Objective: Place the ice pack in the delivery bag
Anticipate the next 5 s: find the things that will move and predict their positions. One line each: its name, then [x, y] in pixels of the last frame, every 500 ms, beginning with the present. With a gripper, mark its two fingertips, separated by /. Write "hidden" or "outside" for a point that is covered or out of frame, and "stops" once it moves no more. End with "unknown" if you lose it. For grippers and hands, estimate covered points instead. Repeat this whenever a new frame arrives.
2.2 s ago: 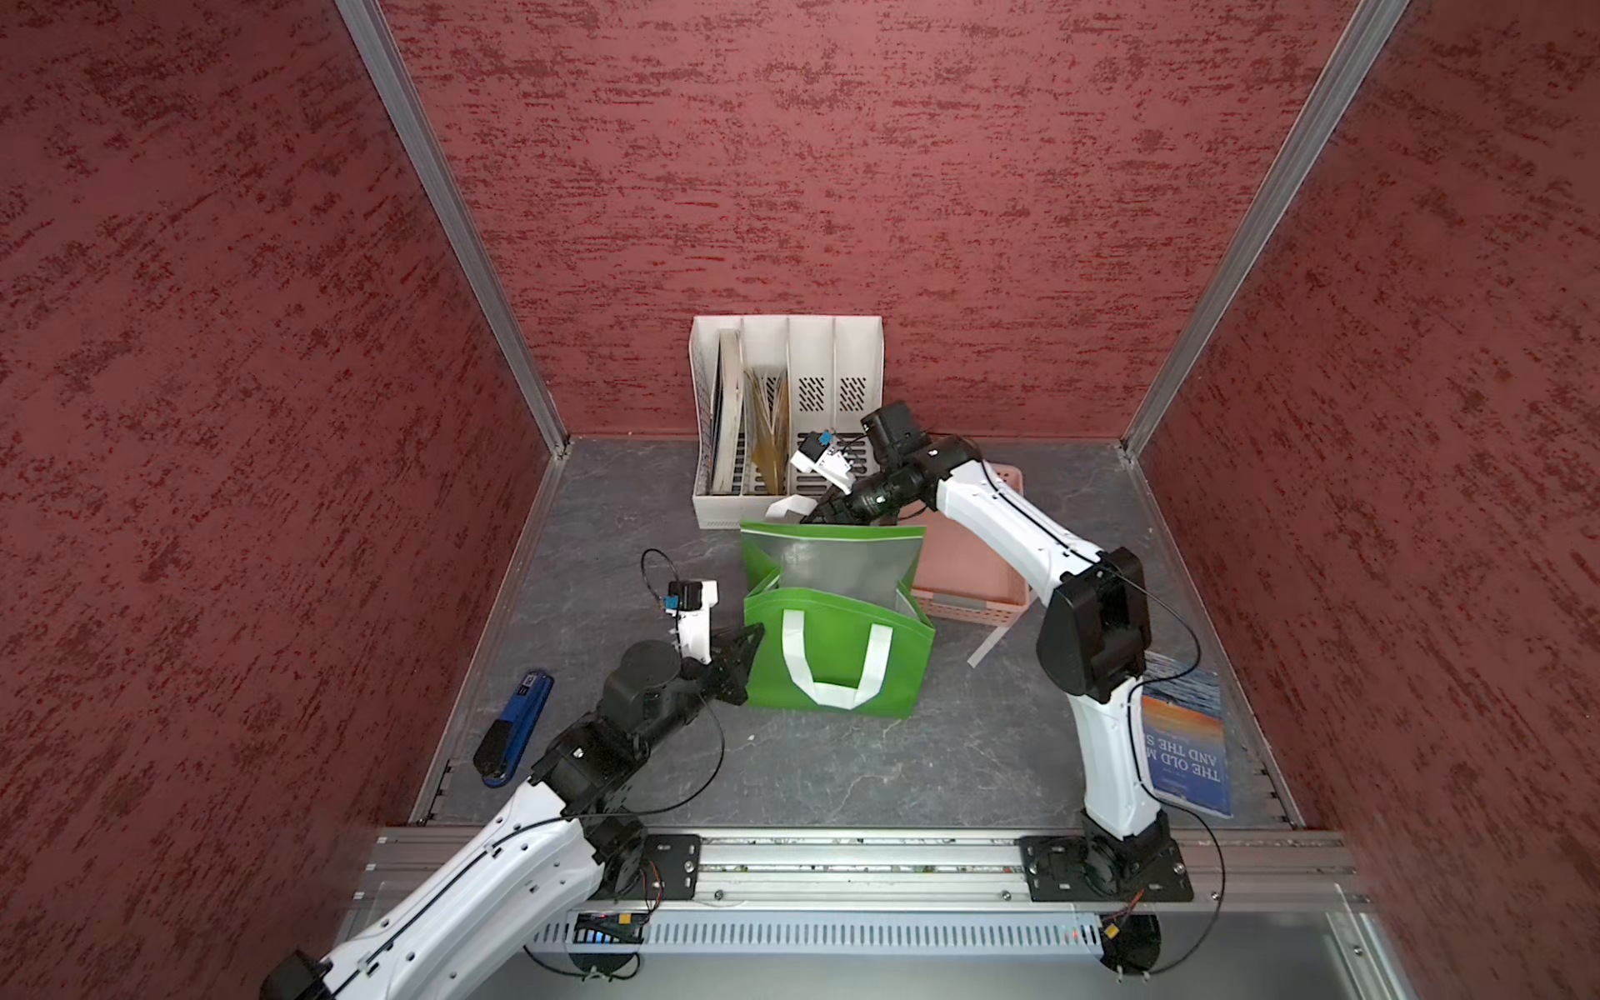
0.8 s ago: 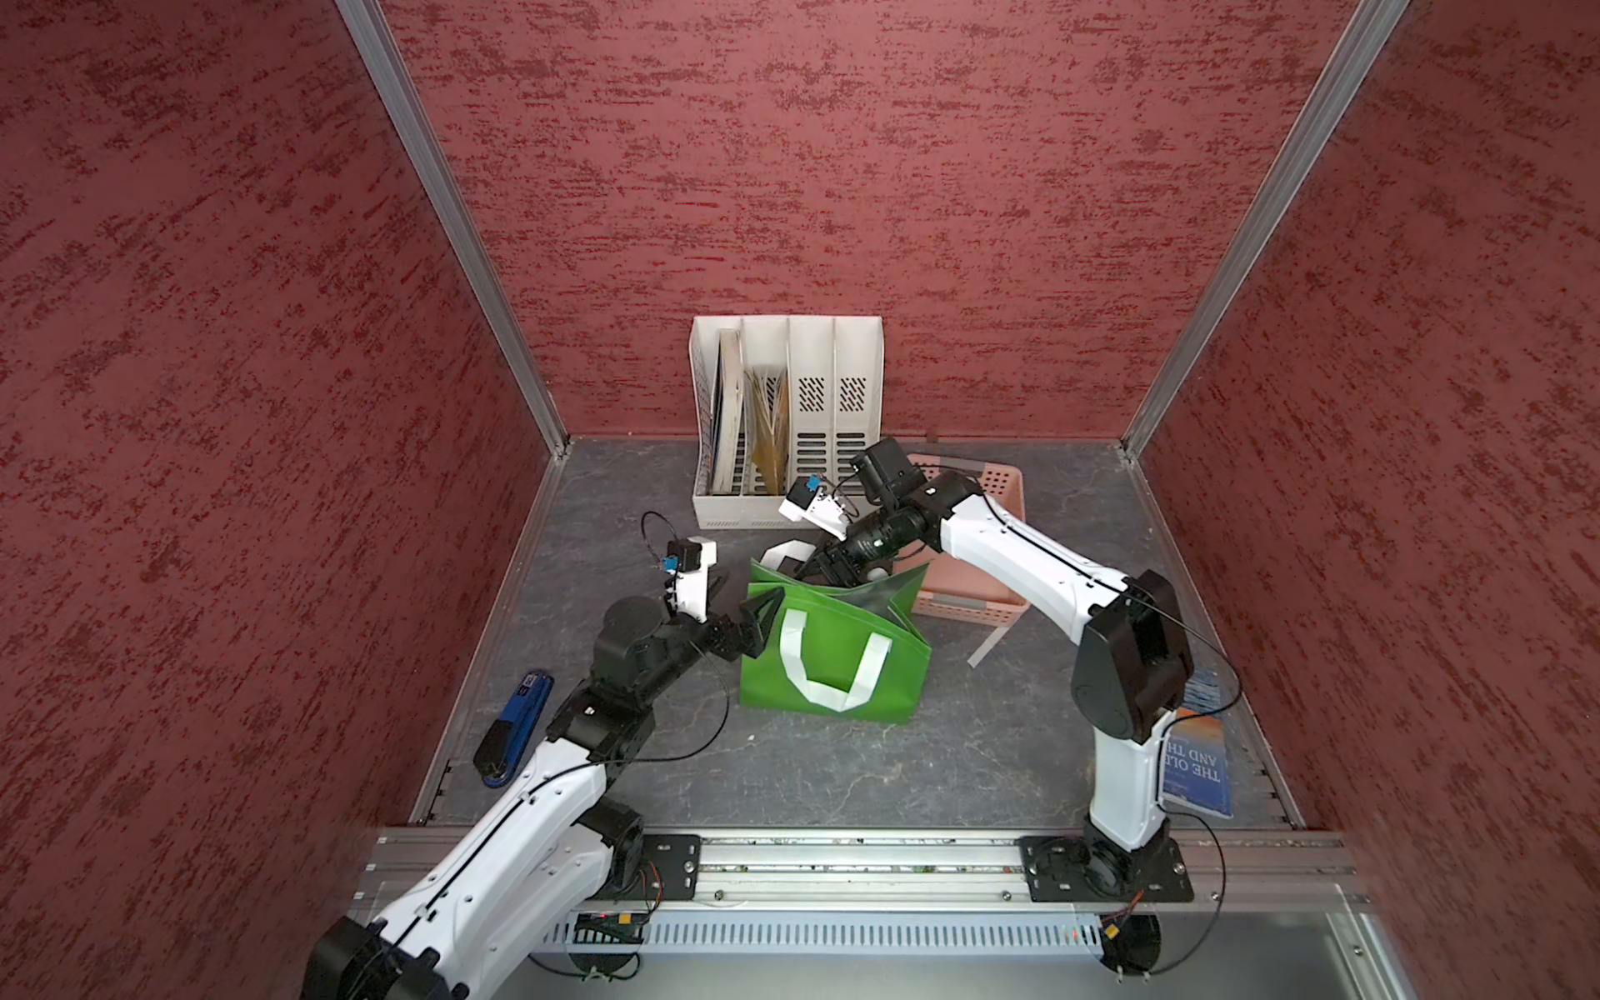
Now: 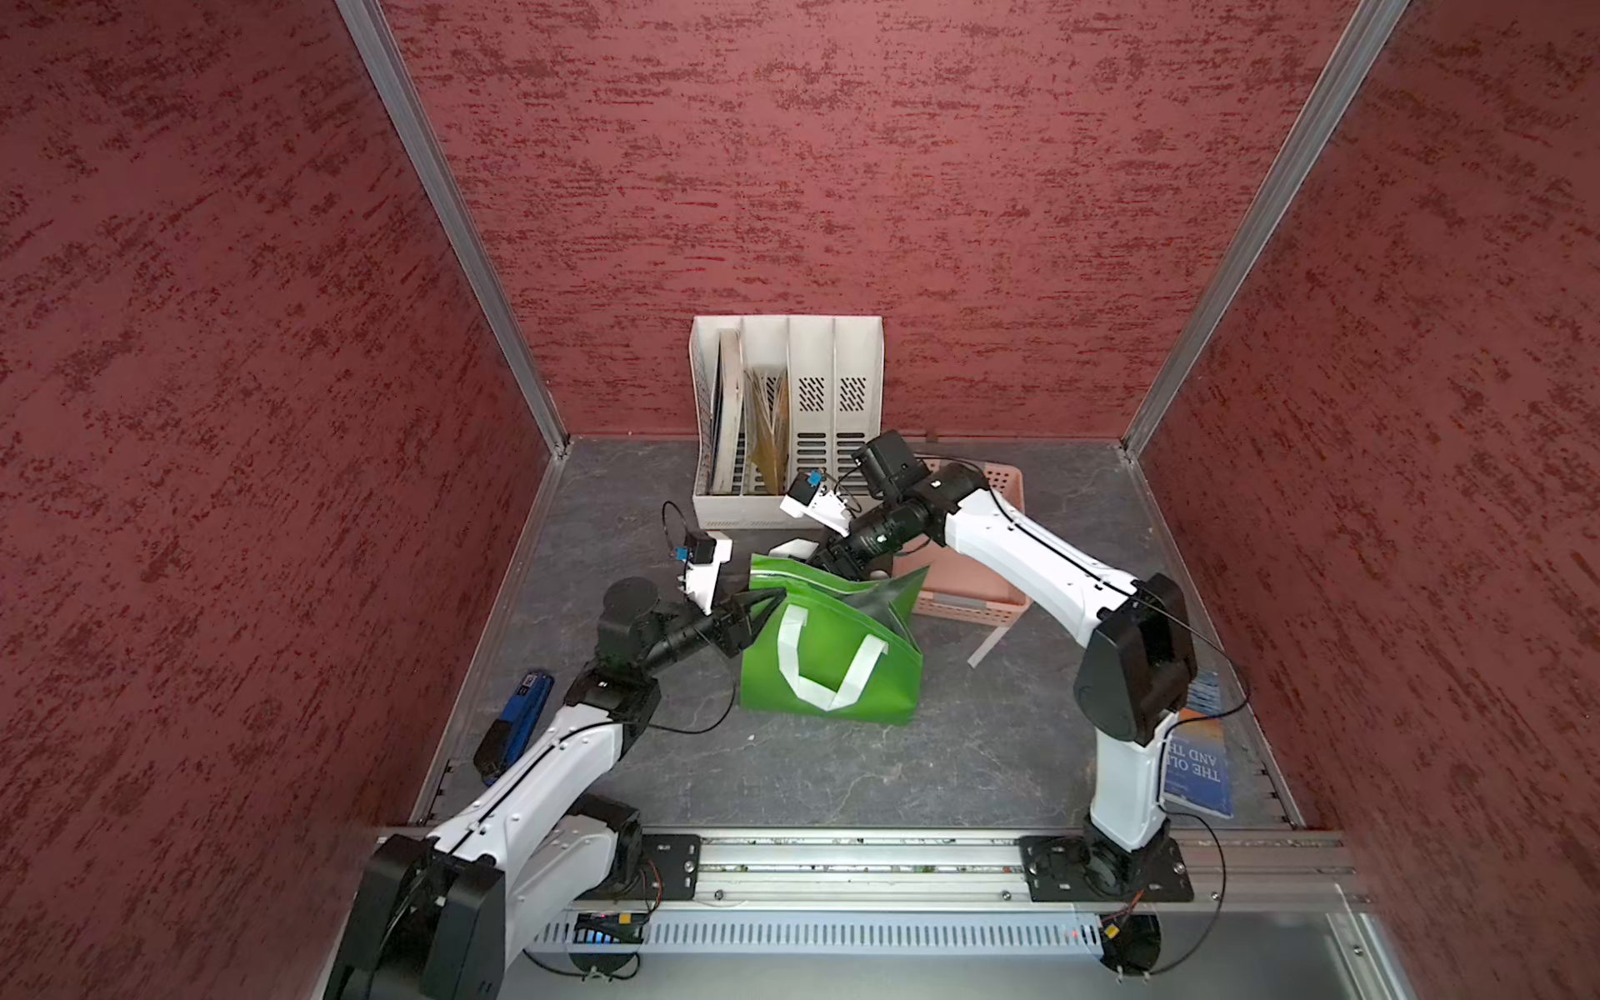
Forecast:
robot's left gripper: [765, 577]/[783, 591] [776, 601]/[776, 602] [766, 620]/[767, 620] [765, 614]/[766, 614] [766, 614]/[767, 614] [761, 621]/[777, 633] [771, 633]/[795, 651] [753, 633]/[796, 664] [771, 648]/[791, 662] [771, 646]/[783, 654] [781, 651]/[782, 651]
robot's right gripper: [794, 587]/[801, 569] [806, 540]/[835, 513] [900, 548]/[948, 556] [902, 646]/[937, 603] [868, 651]/[883, 623] [868, 627]/[869, 626] [874, 611]/[875, 610] [872, 616]/[873, 615] [872, 616]/[873, 615] [884, 596]/[898, 578] [937, 533]/[968, 531]

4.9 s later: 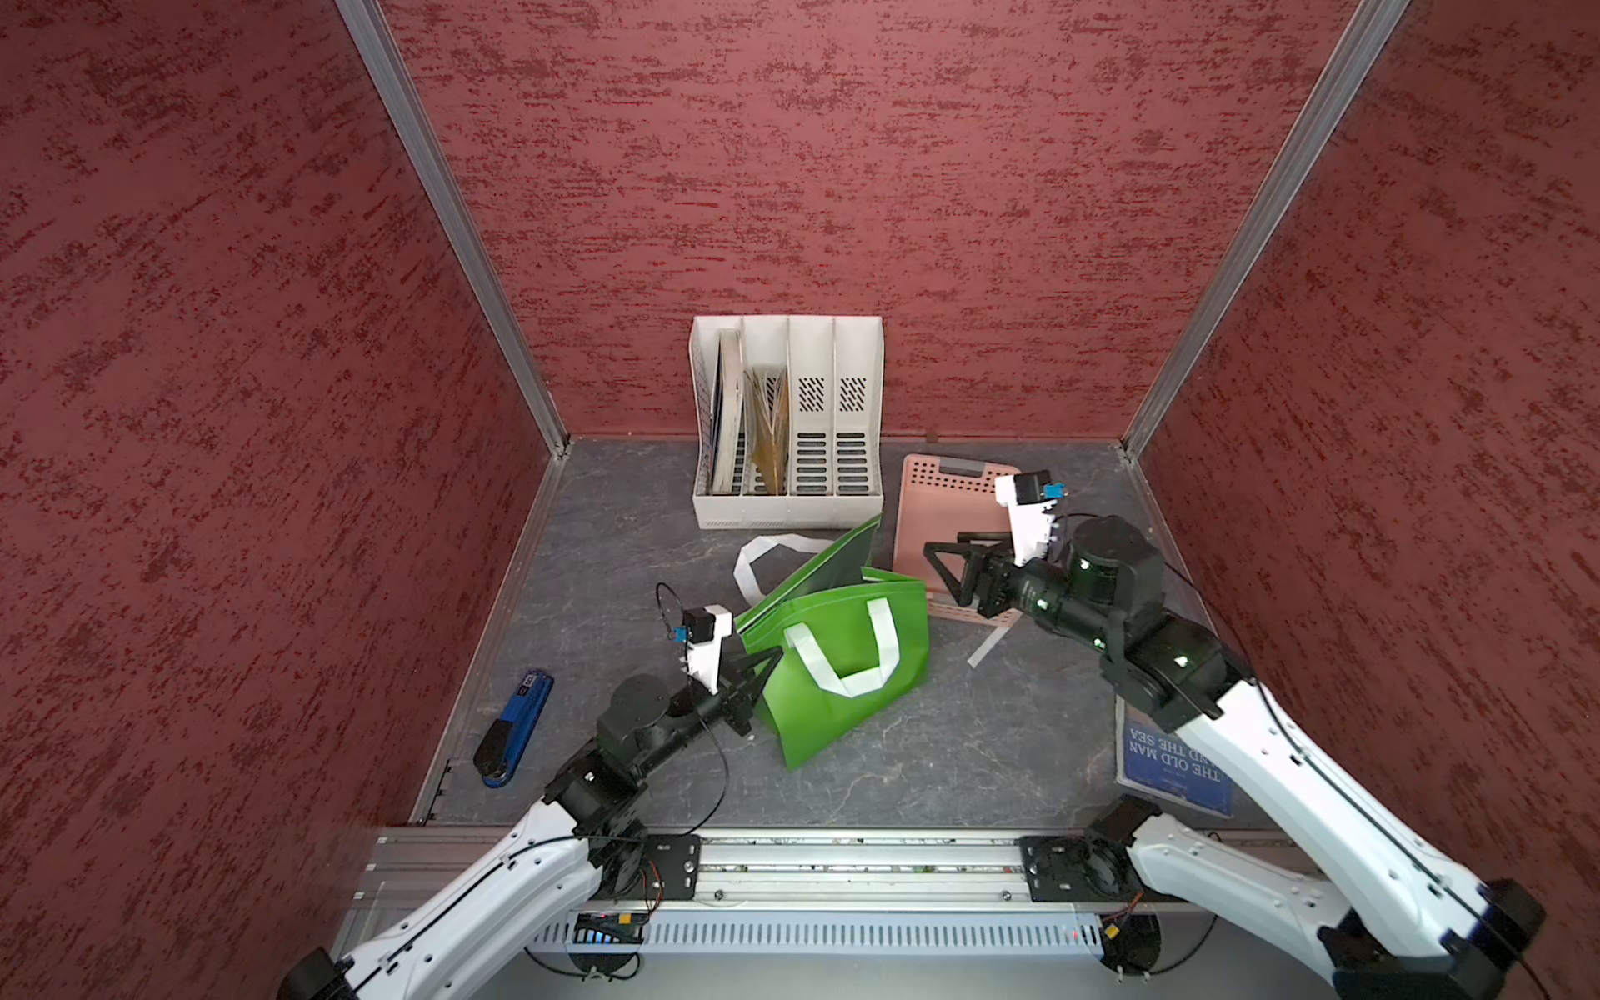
robot's left gripper: [780, 650]/[781, 651] [792, 659]/[793, 660] [799, 667]/[802, 669] [798, 666]/[805, 672] [785, 654]/[808, 673] [796, 658]/[803, 662] [800, 657]/[802, 658] [799, 658]/[800, 659] [791, 651]/[813, 668] [791, 647]/[817, 667] [796, 642]/[818, 654]
robot's right gripper: [925, 549]/[956, 540] [833, 589]/[877, 607] [817, 586]/[864, 617] [817, 588]/[840, 604] [827, 602]/[829, 603] [828, 611]/[832, 612] [825, 615]/[833, 619] stops

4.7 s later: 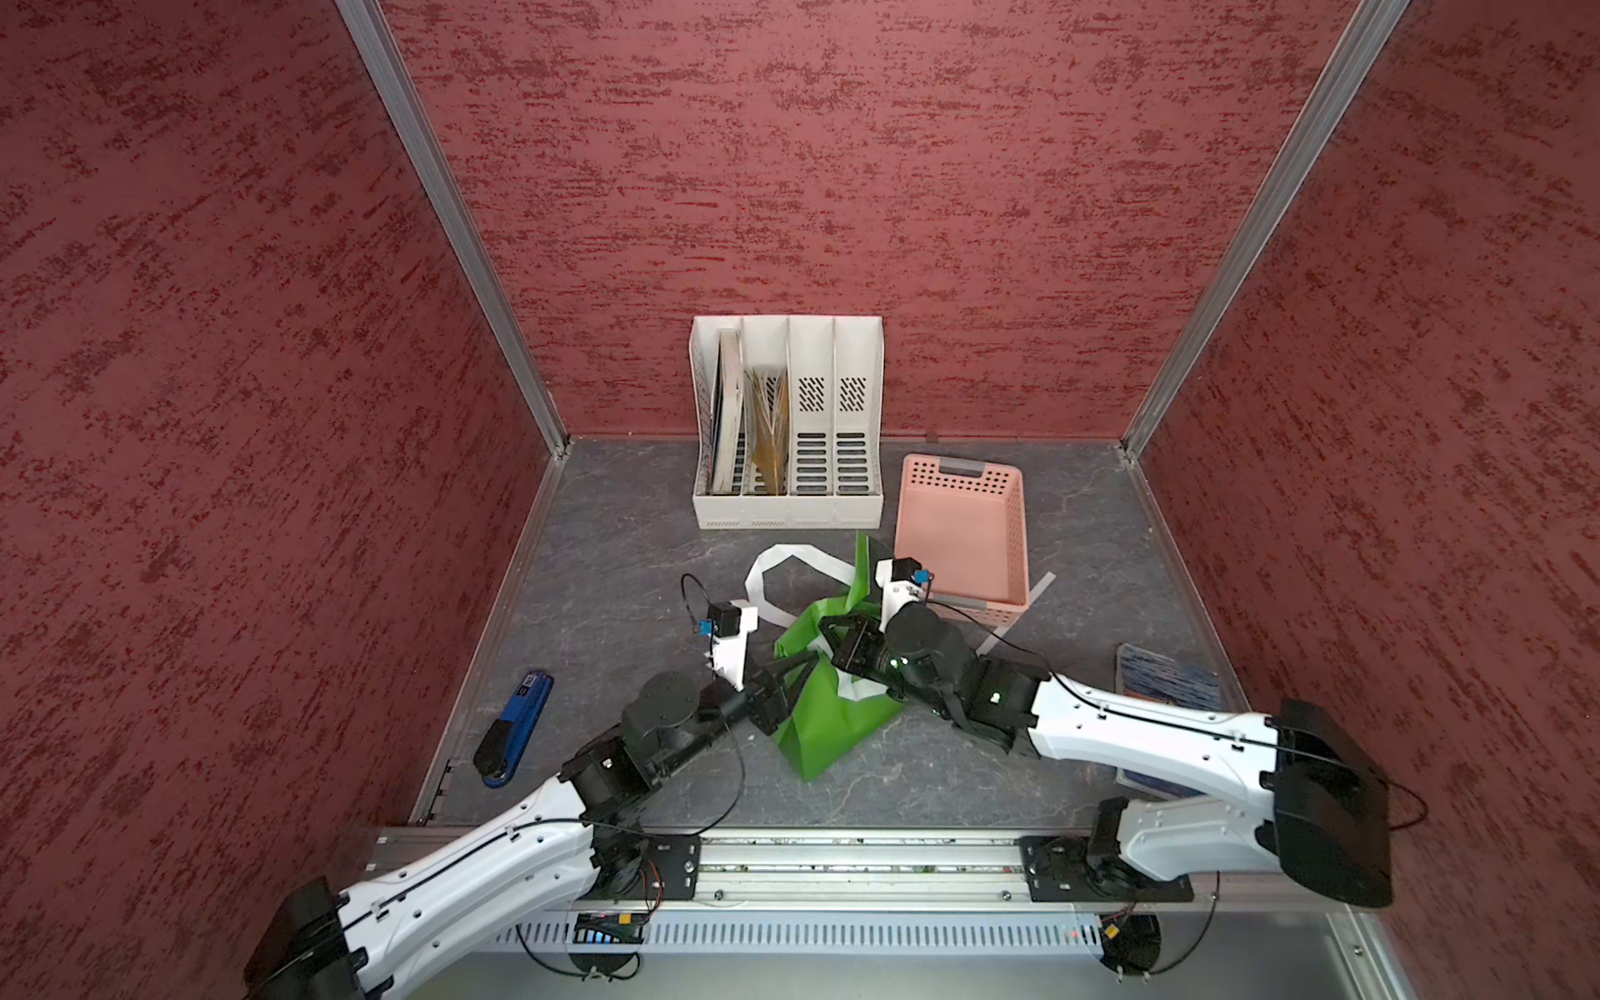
green delivery bag: [837, 662] [836, 662] [835, 662] [836, 660] [836, 652] [835, 647] [833, 641] stops
robot's left gripper: [797, 643]/[817, 656] [789, 634]/[813, 646] [798, 639]/[805, 642] [795, 634]/[796, 635] [775, 616]/[776, 616] [788, 613]/[789, 614] [779, 593]/[780, 593] [769, 586]/[771, 587] [765, 579]/[782, 586] [725, 547]/[778, 562] [803, 505]/[851, 539]
robot's right gripper: [822, 624]/[823, 625] [821, 625]/[822, 625] [822, 627]/[823, 628] [834, 623]/[881, 612] [917, 639]/[965, 609] [874, 611]/[900, 586] [877, 611]/[878, 610] [887, 643]/[908, 625] [886, 607]/[887, 607] stops

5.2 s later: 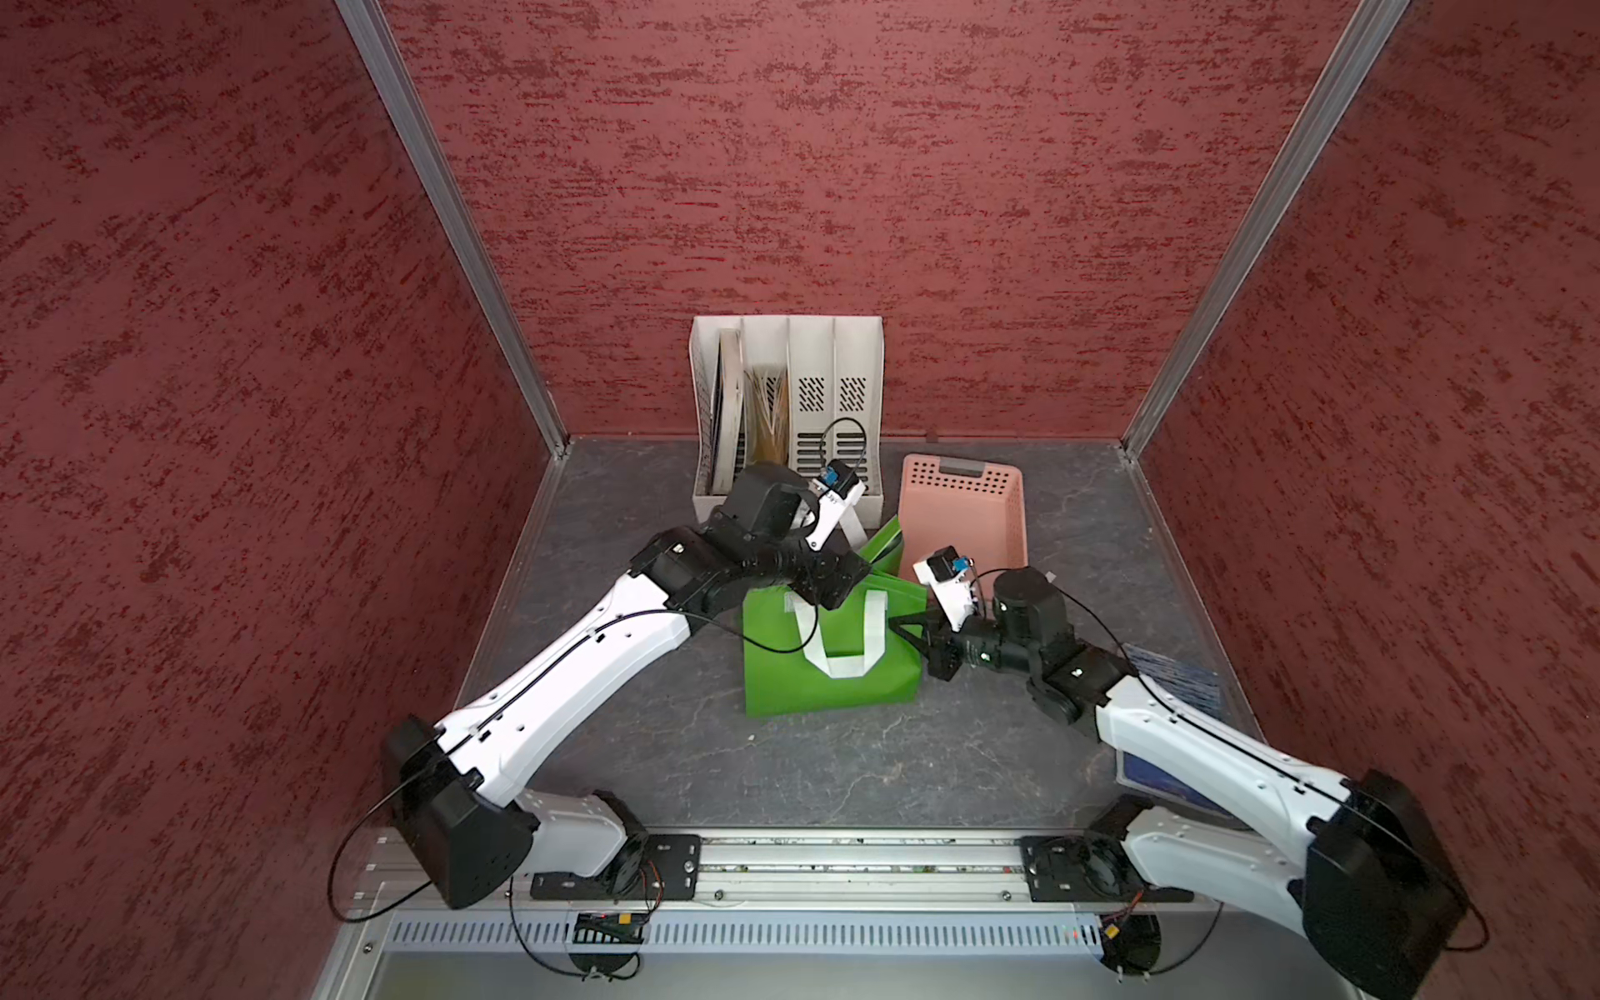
robot's left gripper: [823, 533]/[866, 567] [851, 535]/[879, 560] [876, 557]/[876, 557] [870, 564]/[870, 565] [867, 566]/[867, 567] [863, 570]/[863, 570] [864, 575]/[864, 576] [859, 576]/[859, 577] [842, 551]/[853, 568] [837, 547]/[858, 576] [848, 559]/[855, 570]
robot's right gripper: [889, 623]/[890, 623] [889, 625]/[890, 624] [886, 619]/[887, 618] [877, 600]/[877, 600] [879, 588]/[911, 563] [874, 587]/[892, 558] [864, 578]/[871, 550] [853, 562]/[854, 562] [866, 572]/[866, 572] [863, 608]/[880, 588] [859, 595]/[878, 558]

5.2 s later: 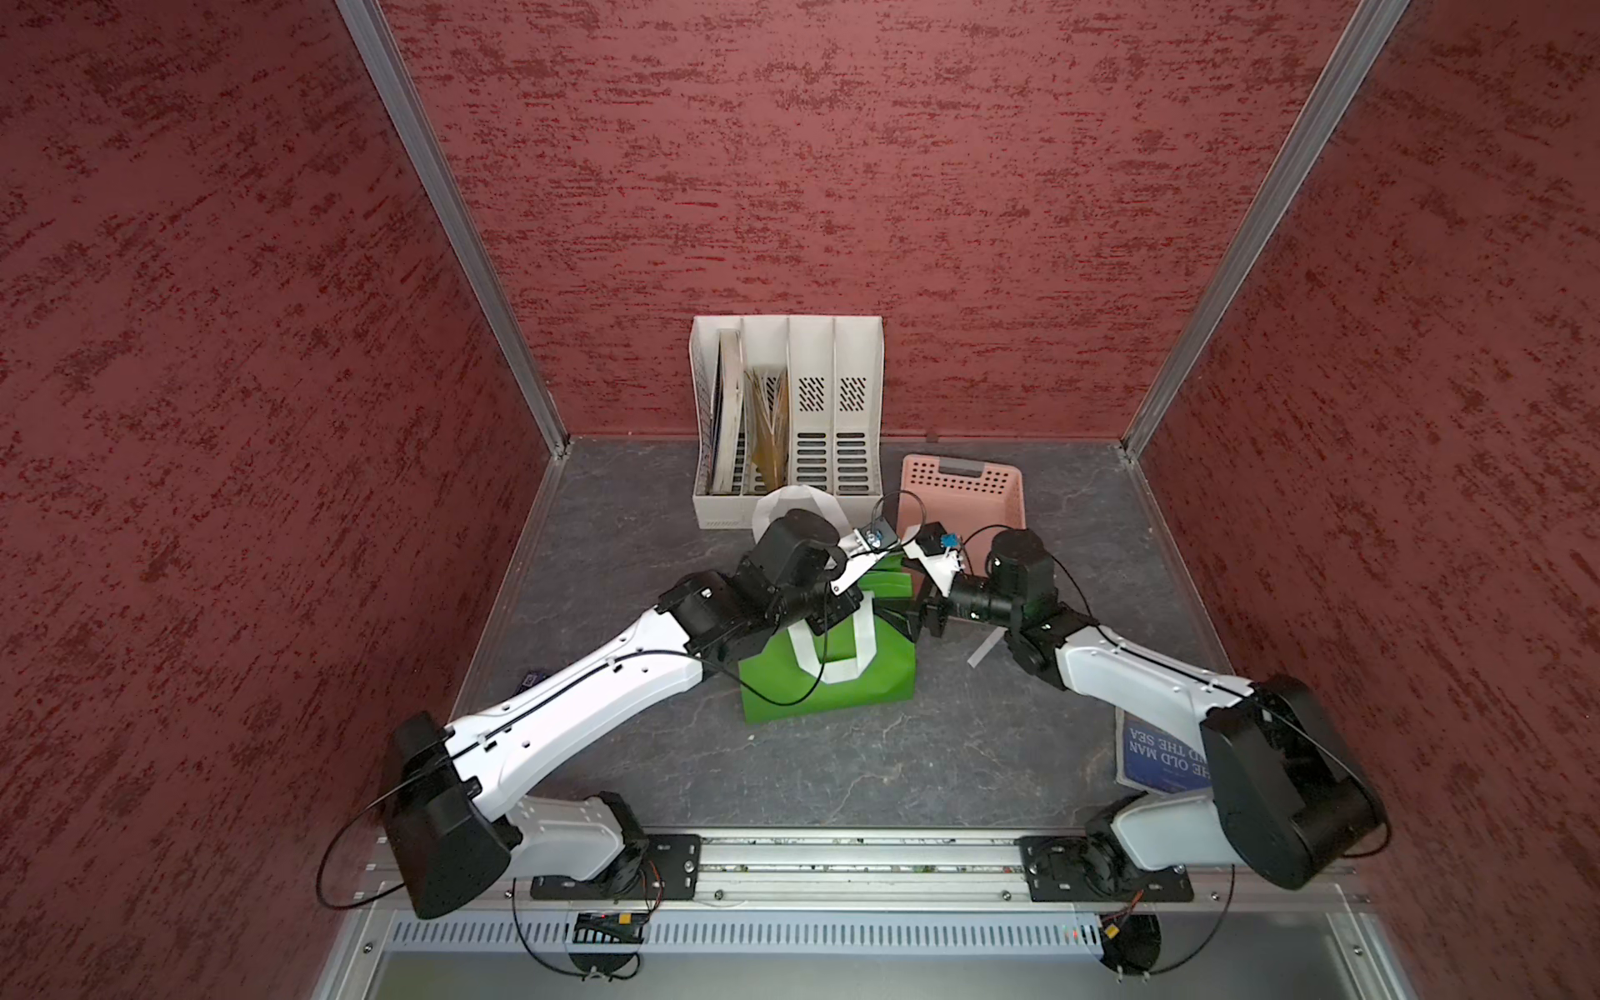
robot's left gripper: [851, 563]/[854, 567] [851, 570]/[852, 571] [851, 592]/[857, 601] [829, 552]/[863, 593] [837, 549]/[855, 572] [855, 560]/[868, 579] [839, 577]/[868, 616] [821, 468]/[861, 514] [848, 547]/[878, 584] [862, 554]/[888, 589] [850, 544]/[872, 569]
robot's right gripper: [866, 601]/[887, 555] [853, 582]/[857, 568] [852, 579]/[852, 577] [859, 579]/[859, 578] stops

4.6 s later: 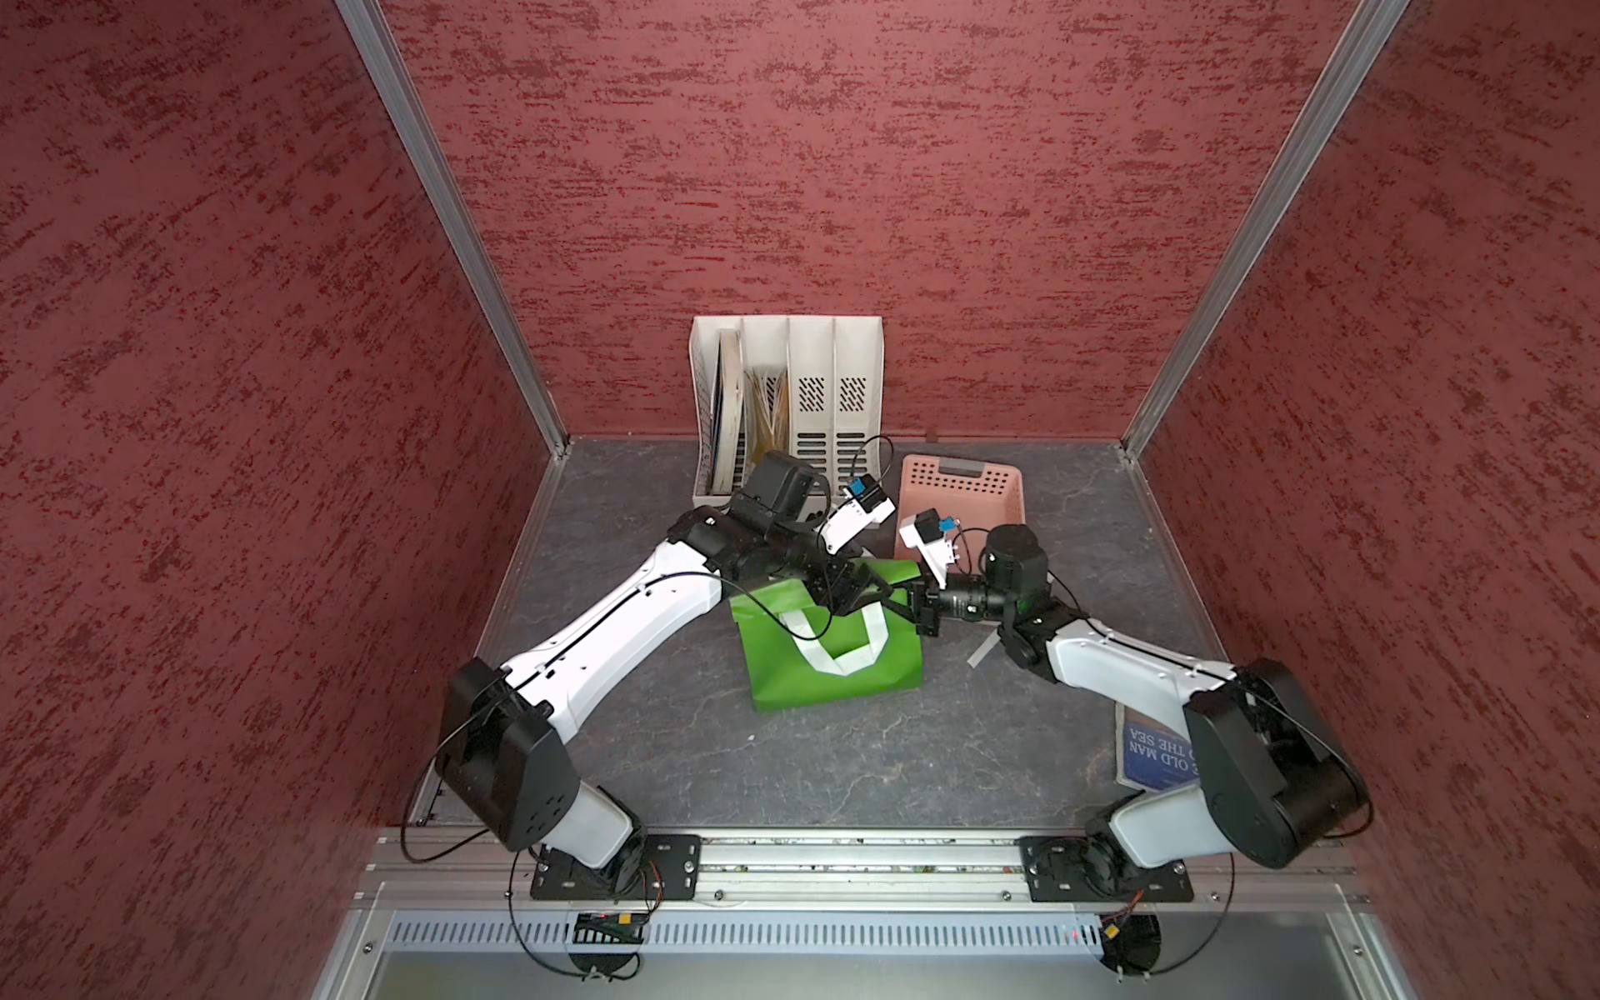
green delivery bag: [828, 632] [828, 635] [835, 639] [840, 642] [837, 645] [836, 648] [839, 655] [835, 665] [796, 649] [775, 617] [779, 597]
robot's left gripper: [861, 554]/[889, 592] [854, 549]/[876, 572] [867, 564]/[880, 579] [878, 574]/[879, 575] [870, 564]/[889, 585] [851, 557]/[878, 584] [851, 582]/[879, 613] [863, 610]/[863, 611] [796, 587]/[797, 587] [786, 516]/[787, 516] [742, 487]/[803, 489]
robot's right gripper: [862, 588]/[863, 587] [862, 589]/[862, 587] [862, 592]/[862, 591] [870, 596]/[879, 576] [886, 598]/[899, 572] [883, 582]/[884, 580] [886, 588]/[886, 586] [885, 591]/[886, 590] [914, 580]/[935, 550] [951, 571]/[987, 552] [969, 569]/[1020, 556]

